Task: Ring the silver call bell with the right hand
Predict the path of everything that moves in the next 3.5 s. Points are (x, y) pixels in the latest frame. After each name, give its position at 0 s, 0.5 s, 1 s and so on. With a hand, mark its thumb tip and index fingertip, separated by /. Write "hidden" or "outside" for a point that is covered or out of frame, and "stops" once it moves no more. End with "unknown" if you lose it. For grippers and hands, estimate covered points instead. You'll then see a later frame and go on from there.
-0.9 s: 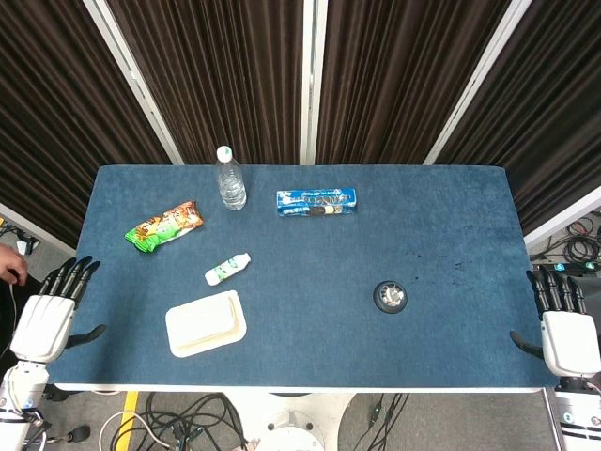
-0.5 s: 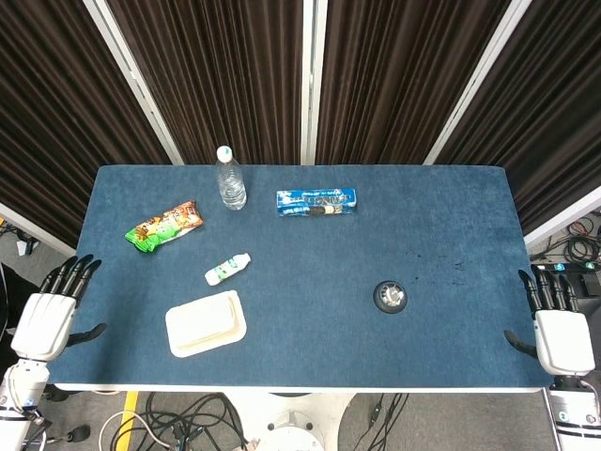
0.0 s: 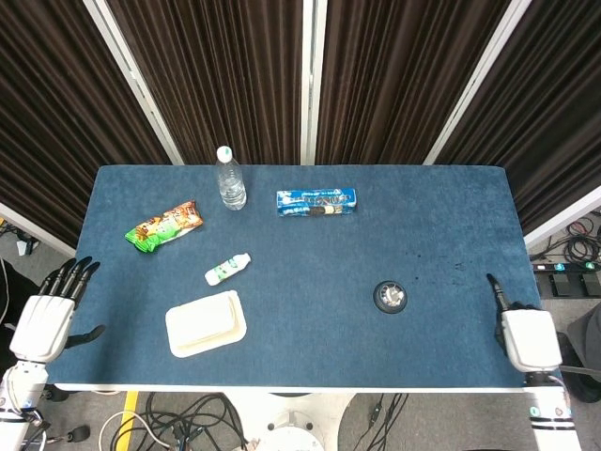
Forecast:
left robot hand: (103, 327)/(99, 263) (98, 328)/(93, 264) (91, 326)/(84, 263) (88, 326)/(79, 262) (88, 326)/(80, 262) (88, 326)/(79, 261) (92, 326)/(84, 262) (103, 326)/(97, 261)
right robot hand: (498, 334)/(488, 274) (443, 337)/(426, 292) (421, 330)/(400, 288) (415, 328)/(396, 288) (416, 326)/(398, 285) (415, 328)/(397, 288) (456, 321)/(441, 267) (508, 330)/(526, 270)

